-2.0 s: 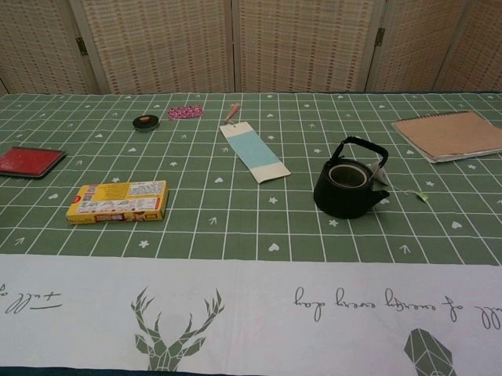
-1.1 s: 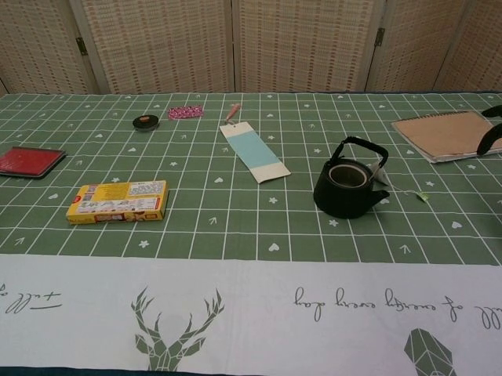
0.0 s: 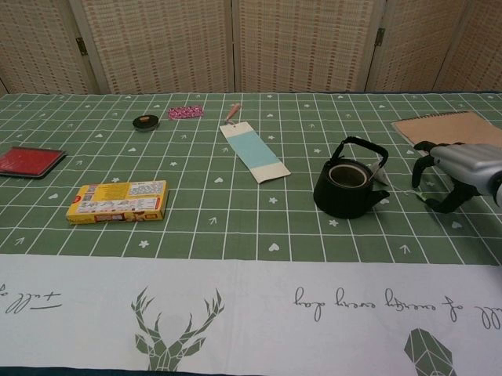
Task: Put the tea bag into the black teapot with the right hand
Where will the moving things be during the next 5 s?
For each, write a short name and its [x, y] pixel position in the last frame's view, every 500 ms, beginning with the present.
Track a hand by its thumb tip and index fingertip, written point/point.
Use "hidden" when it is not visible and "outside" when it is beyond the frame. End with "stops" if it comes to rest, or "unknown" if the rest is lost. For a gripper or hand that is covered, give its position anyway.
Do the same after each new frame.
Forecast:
tea bag with string and tag: [380, 175] [380, 175] [380, 175] [380, 175] [380, 175] [380, 175] [380, 175] [380, 175] [381, 175] [374, 160] [368, 165]
right robot hand: [426, 201]/[415, 186] [424, 203]/[414, 188] [425, 203]/[414, 189] [422, 204]/[413, 190] [424, 204]/[418, 193] [426, 204]/[422, 195] [426, 204]/[425, 197] [428, 186]/[429, 180] [430, 120]/[430, 113] [423, 58]/[424, 51] [404, 48]/[405, 41]

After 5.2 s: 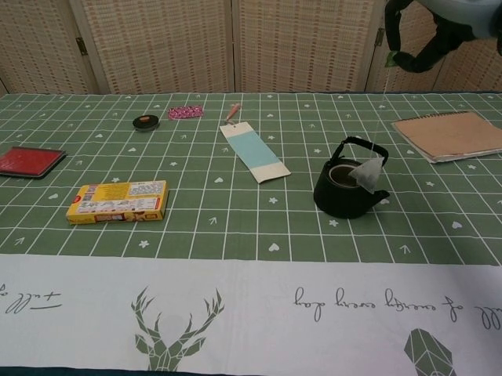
tea bag with string and tag: [367, 173] [356, 169] [350, 163] [346, 176] [346, 177] stops
right robot hand: [395, 57]/[395, 50] [386, 60]/[387, 53] [376, 57]/[376, 50] [367, 87]/[367, 81] [375, 141]/[379, 136] [371, 209]/[341, 178] [388, 211]/[332, 160] [405, 177]/[355, 132] [394, 174]/[358, 144] [378, 187]/[352, 167] [367, 200]/[347, 180]

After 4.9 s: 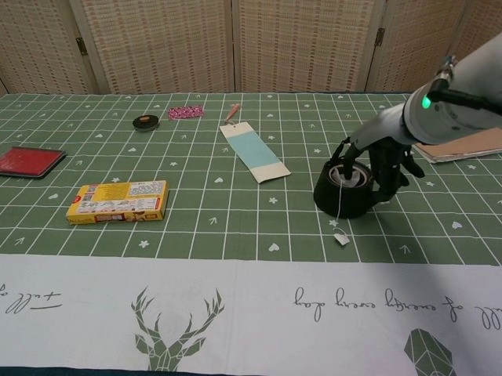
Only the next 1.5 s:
right robot hand: [369, 198]/[347, 179] [368, 199]/[347, 179] [403, 162]/[366, 130] [480, 93]/[421, 25]

